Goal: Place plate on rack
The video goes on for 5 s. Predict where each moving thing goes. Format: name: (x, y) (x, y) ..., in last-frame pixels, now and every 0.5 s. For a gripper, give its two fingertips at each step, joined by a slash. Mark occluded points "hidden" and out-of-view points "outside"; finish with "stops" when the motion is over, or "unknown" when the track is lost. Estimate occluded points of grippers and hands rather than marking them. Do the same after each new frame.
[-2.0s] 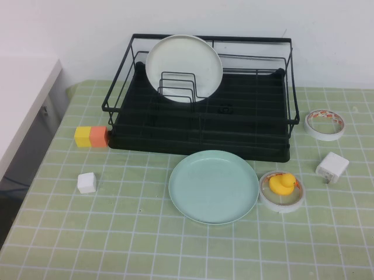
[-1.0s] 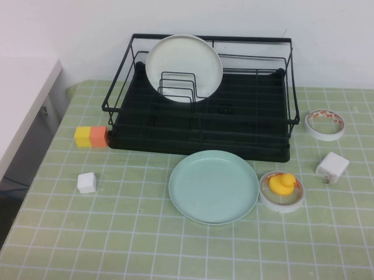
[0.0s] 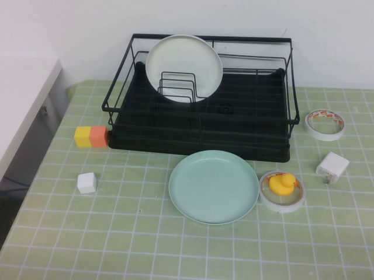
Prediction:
mint green plate: (214, 187) (214, 187) (214, 187) (214, 187) (214, 187) (214, 187) (214, 187) (214, 187) (216, 189) (210, 151) (185, 44)
robot's left gripper: outside outside outside outside (0, 163)/(0, 163) (58, 213)/(58, 213) (136, 180)/(136, 180) (166, 179)/(181, 175) (182, 186)/(186, 184) (172, 175)/(172, 175) (150, 16)/(151, 17)

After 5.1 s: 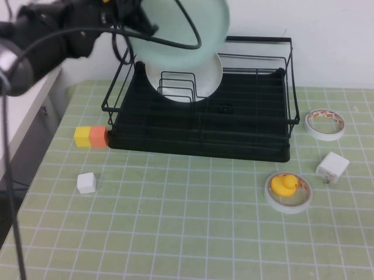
mint green plate: (179, 22) (178, 31) (175, 37) (180, 43) (162, 66) (162, 47) (172, 80) (181, 83) stops
robot's left gripper: outside outside (151, 3)/(151, 3) (157, 9)/(157, 9) (151, 19)/(168, 31) outside/(157, 6) (160, 12)/(169, 19) outside (108, 4)/(108, 4) (52, 50)/(52, 50) (10, 190)/(10, 190)

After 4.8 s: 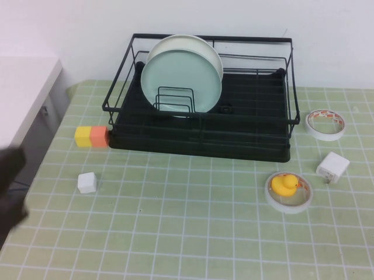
robot's left gripper: (20, 150)/(20, 150) (22, 240)/(22, 240) outside outside outside outside stops

